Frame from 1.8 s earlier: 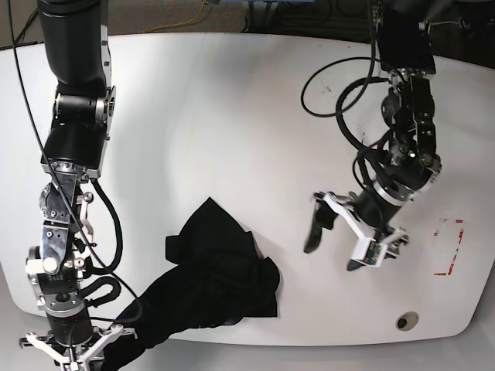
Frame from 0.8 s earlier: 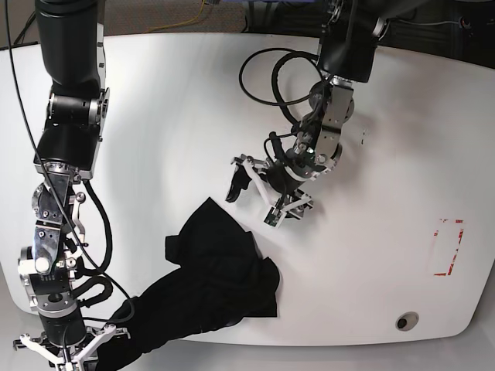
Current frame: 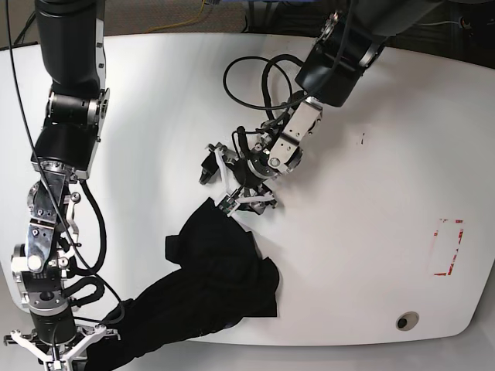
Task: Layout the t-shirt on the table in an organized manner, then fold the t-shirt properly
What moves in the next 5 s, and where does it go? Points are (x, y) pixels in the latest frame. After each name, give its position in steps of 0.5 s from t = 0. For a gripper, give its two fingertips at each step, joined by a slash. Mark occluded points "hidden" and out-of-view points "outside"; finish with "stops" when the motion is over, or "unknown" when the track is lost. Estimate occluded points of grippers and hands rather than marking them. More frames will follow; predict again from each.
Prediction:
black t-shirt: (200, 291) (200, 291) (204, 289) (207, 287) (206, 286) (205, 285) (205, 286) (203, 288) (202, 285) (200, 280) (200, 280)
robot's left gripper: (231, 211)/(205, 190) (233, 222)/(207, 201) (235, 230)/(209, 209) (234, 228)/(208, 208) (216, 216)/(198, 201) (213, 216)/(208, 211) (221, 224)/(219, 222) (246, 241)/(244, 239) (290, 251)/(288, 250) (359, 265)/(356, 264) (354, 263)/(344, 259)
robot's right gripper: outside outside outside outside outside outside (92, 369)/(89, 369) (96, 356)/(94, 356) (95, 355)/(93, 356) (69, 353)/(67, 353) (65, 353)/(63, 353)

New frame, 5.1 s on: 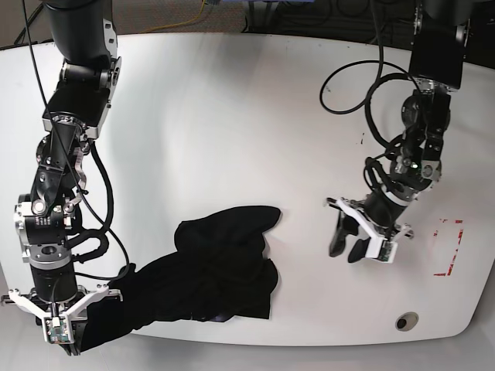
black t-shirt: (200, 280) (198, 280) (198, 280) (199, 278) (199, 277) (199, 278) (201, 279) (220, 294) (234, 313) (242, 323) (249, 330)
robot's left gripper: (344, 263)/(328, 257) (300, 240)/(265, 222) (287, 237)/(254, 218) (287, 231)/(256, 213) (276, 228)/(249, 212) (268, 222)/(267, 221) (320, 248)/(318, 247) (374, 315)/(372, 315) outside outside outside
robot's right gripper: (68, 353)/(66, 353) (68, 352)/(65, 352) (68, 352)/(65, 352) (68, 348)/(66, 348) (69, 347)/(67, 347) (69, 347)/(67, 347) (47, 349)/(45, 349) (35, 368)/(33, 368) outside outside outside

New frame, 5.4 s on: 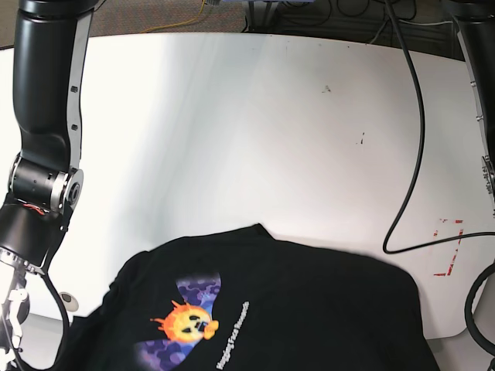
black t-shirt: (255, 336) (250, 302) (245, 268) (250, 229) (251, 206) (251, 190) (254, 168) (255, 166) (255, 179) (253, 184) (252, 188)
robot's left gripper: outside outside (427, 314)/(425, 313) (415, 207)/(413, 206) (410, 147)/(408, 146) (408, 113)/(406, 113) (414, 84)/(413, 83) (415, 109)/(413, 108) (417, 162)/(414, 161) (410, 174)/(408, 173) (411, 191)/(409, 190)
robot's right gripper: outside outside (59, 294)/(57, 294) (69, 216)/(67, 215) (92, 142)/(91, 142) (100, 92)/(99, 92) (108, 62)/(106, 62) (101, 81)/(99, 80) (87, 131)/(86, 130) (87, 146)/(85, 146) (85, 167)/(83, 167)

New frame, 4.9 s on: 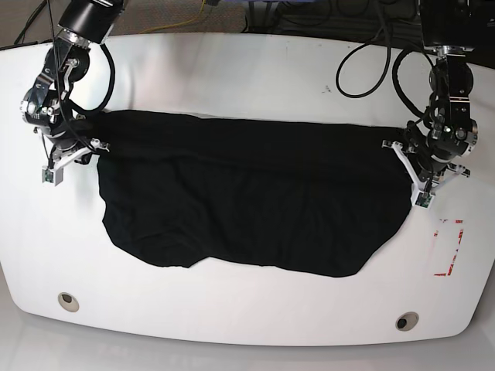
robot's left gripper: (412, 185)/(410, 185) (409, 195)/(407, 195) (410, 194)/(392, 187) (433, 210)/(398, 193) (461, 215)/(423, 204) (460, 204)/(423, 193) (449, 185)/(412, 173) (443, 175)/(402, 159) (430, 167)/(391, 149) (422, 159)/(384, 144) (416, 161)/(383, 151)
robot's right gripper: (85, 163)/(84, 162) (91, 177)/(90, 177) (99, 182)/(80, 177) (103, 166)/(77, 164) (109, 145)/(83, 145) (116, 137)/(92, 136) (114, 137)/(103, 138) (110, 138)/(108, 138) stops

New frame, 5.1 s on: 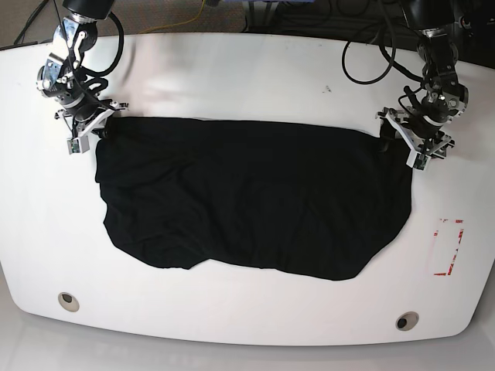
black t-shirt: (251, 192) (251, 185) (252, 156) (246, 129) (247, 115) (264, 114) (277, 112) (282, 111) stops
robot's left gripper: (412, 160)/(385, 151) (402, 144)/(392, 140) (402, 108)/(393, 103) (395, 79)/(386, 74) (405, 71)/(391, 61) (426, 88)/(393, 64) (466, 124)/(432, 100) (473, 122)/(439, 99) (486, 160)/(450, 140) (467, 187)/(431, 169) (449, 180)/(444, 177)
robot's right gripper: (110, 138)/(108, 138) (105, 129)/(103, 129) (98, 107)/(96, 108) (84, 79)/(81, 79) (85, 66)/(81, 66) (71, 82)/(45, 85) (50, 135)/(23, 139) (88, 166)/(61, 174) (137, 166)/(111, 177) (153, 135)/(151, 136) (159, 115)/(159, 115)

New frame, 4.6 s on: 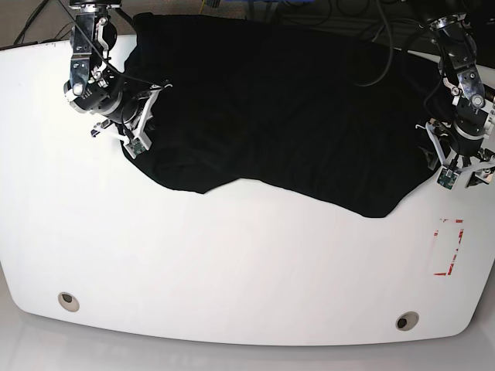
black t-shirt: (282, 111) (282, 111) (278, 114) (263, 120) (250, 125) stops
robot's left gripper: (463, 187)/(435, 172) (447, 179)/(445, 178) (434, 181)/(433, 180) (411, 185)/(409, 184) (408, 179)/(406, 178) stops
robot's right gripper: (156, 129)/(156, 129) (160, 113)/(160, 113) (160, 118)/(160, 118) (131, 132)/(131, 132) (115, 142)/(114, 142) (114, 171)/(113, 172) (129, 201)/(107, 209) (138, 224)/(118, 228) (148, 218)/(128, 220) (164, 214)/(145, 217) (163, 205)/(153, 208)

